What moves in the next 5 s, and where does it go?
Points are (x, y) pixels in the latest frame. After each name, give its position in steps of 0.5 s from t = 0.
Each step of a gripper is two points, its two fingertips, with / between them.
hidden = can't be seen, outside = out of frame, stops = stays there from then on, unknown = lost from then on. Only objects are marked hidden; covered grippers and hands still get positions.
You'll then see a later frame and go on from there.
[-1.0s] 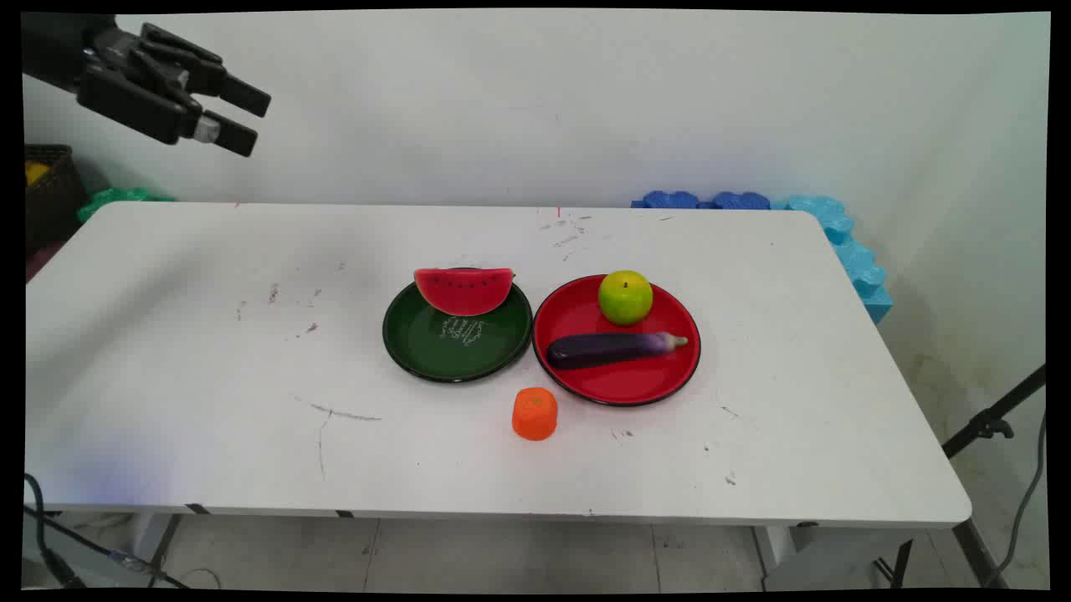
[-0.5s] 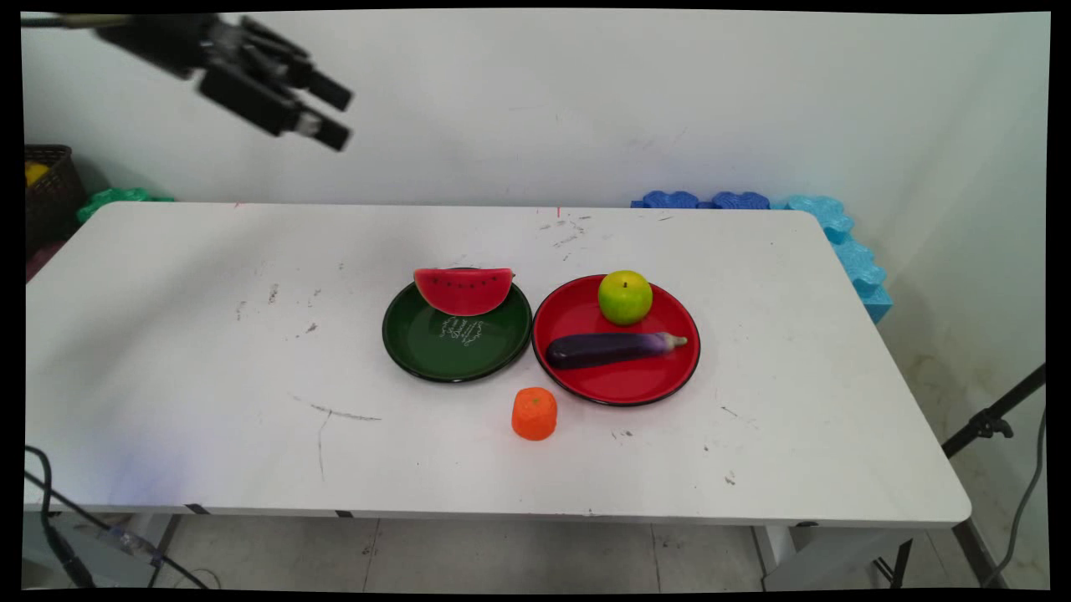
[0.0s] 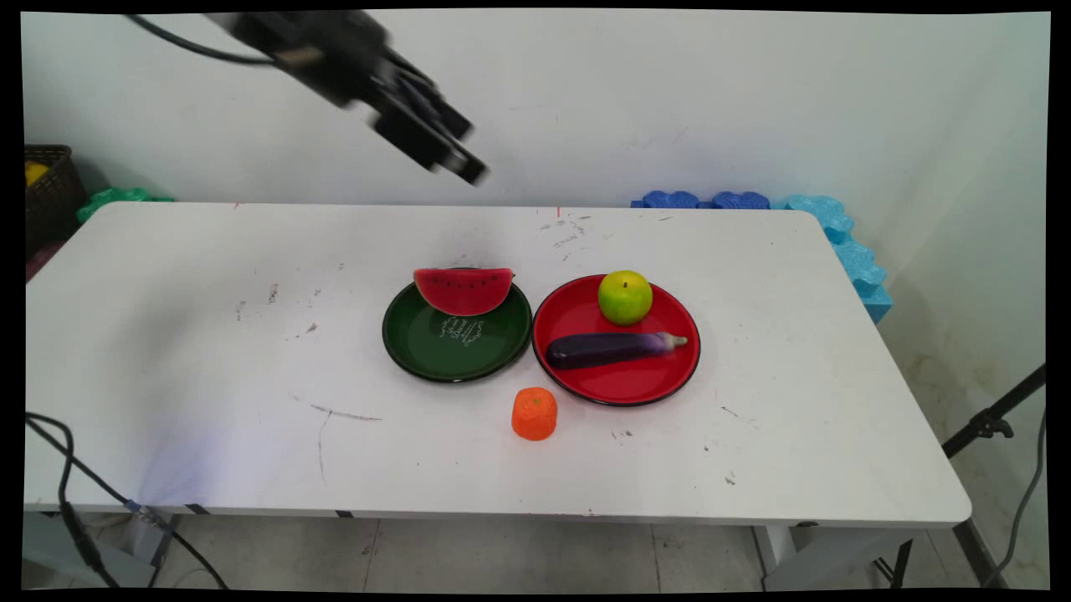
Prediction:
purple eggplant: (609, 348) (609, 348) (609, 348) (609, 348) (609, 348) (610, 353) (623, 324) (602, 335) (557, 384) (530, 422) (523, 442)
black robot gripper: (480, 176)/(467, 129) (576, 249)/(556, 200) (604, 306)/(589, 264) (613, 345)/(601, 309) (609, 365)/(599, 331) (600, 362)/(594, 338) (606, 328)/(597, 309) (576, 345)/(572, 322) (522, 398)/(522, 372) (496, 437)/(498, 410) (491, 457)/(495, 430)

